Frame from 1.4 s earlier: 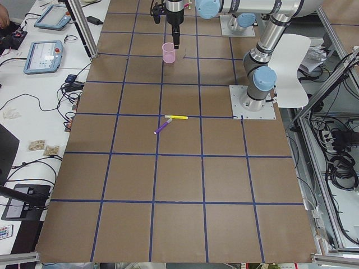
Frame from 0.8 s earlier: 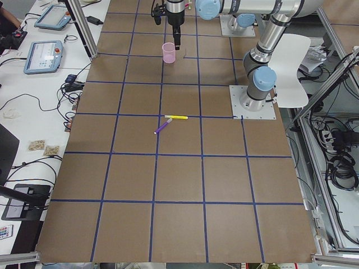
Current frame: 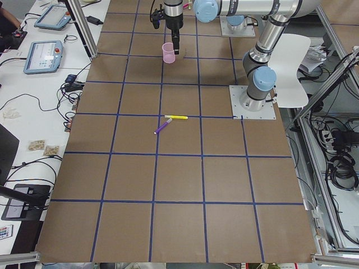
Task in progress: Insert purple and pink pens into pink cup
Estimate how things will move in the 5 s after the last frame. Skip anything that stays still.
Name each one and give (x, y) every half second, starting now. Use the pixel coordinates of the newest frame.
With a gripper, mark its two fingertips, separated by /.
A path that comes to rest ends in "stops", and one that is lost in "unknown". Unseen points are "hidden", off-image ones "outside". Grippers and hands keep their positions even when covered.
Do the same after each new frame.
purple pen: (163, 126) (163, 126) (163, 126) (163, 126) (163, 126) (163, 126) (163, 126) (163, 126) (163, 126) (161, 123) (152, 105)
pink pen: (186, 6) hidden hidden hidden hidden (162, 1) (162, 9) (162, 24) (164, 33) (165, 41) hidden
robot's left gripper: (177, 54)/(176, 43) (167, 63)/(166, 52) (164, 76)/(161, 65) (163, 88)/(158, 77) (160, 103)/(154, 92) (159, 116)/(151, 105) (160, 130)/(151, 119) (162, 135)/(153, 126) (160, 135)/(155, 129) (158, 133)/(156, 131) (149, 131)/(148, 129)
robot's right gripper: outside (179, 4)/outside (182, 10)/(177, 5) (184, 11)/(180, 7) (181, 8)/(180, 7) (169, 1)/outside (157, 10)/(156, 9) (160, 27)/(158, 26) (161, 36)/(159, 34) (163, 43)/(162, 42) (164, 46)/(162, 43)

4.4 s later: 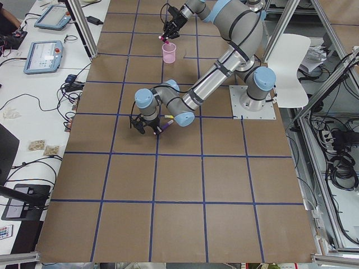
purple pen: (163, 126) (154, 108) (145, 90) (143, 69) (149, 52) (161, 47) (166, 45) (167, 49) stops
pink pen: (165, 41) hidden hidden hidden (168, 52) stops
robot's left gripper: (159, 134)/(156, 131) (153, 132)/(151, 130) (136, 109)/(134, 107) (134, 68)/(133, 66) (144, 50)/(143, 48) (157, 42)/(155, 40) (162, 47)/(160, 46) (163, 48)/(161, 46) (165, 45)/(158, 37) (156, 44)/(153, 35) (159, 52)/(158, 41)
robot's right gripper: (163, 42)/(161, 40) (164, 45)/(162, 44) (164, 45)/(158, 38) (152, 24)/(146, 16) outside outside stops

